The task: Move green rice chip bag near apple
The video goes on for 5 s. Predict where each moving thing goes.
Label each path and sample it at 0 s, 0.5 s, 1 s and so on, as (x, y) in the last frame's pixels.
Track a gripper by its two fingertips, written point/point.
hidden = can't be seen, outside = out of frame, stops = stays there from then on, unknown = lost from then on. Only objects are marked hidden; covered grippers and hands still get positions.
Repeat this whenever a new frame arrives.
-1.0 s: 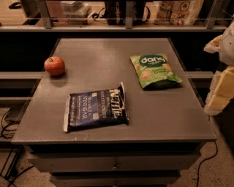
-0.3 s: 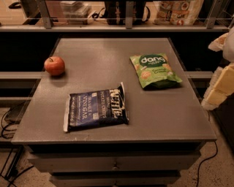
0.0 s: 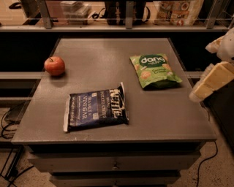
green rice chip bag: (154, 71) (154, 71) (154, 71) (154, 71) (154, 71) (154, 71) (154, 70) (153, 66) (151, 65) (142, 60) (128, 51)
robot gripper: (193, 98)/(207, 48) (176, 90)/(193, 51) (166, 88)/(181, 49) (156, 91)/(174, 55) (152, 91)/(172, 59) (152, 90)/(172, 62) (155, 87)/(173, 66) (158, 81)/(170, 66) (158, 76)/(165, 65) (151, 68)/(157, 57) (137, 57)/(143, 45)

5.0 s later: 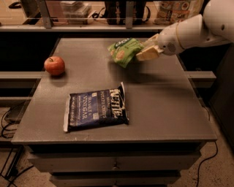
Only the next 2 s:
green rice chip bag: (128, 51) (110, 50) (99, 55) (92, 62) (84, 69)
robot gripper: (137, 57)/(143, 45) (122, 55)/(126, 42) (111, 60)/(115, 46) (102, 67)/(107, 53) (94, 75)/(98, 61)

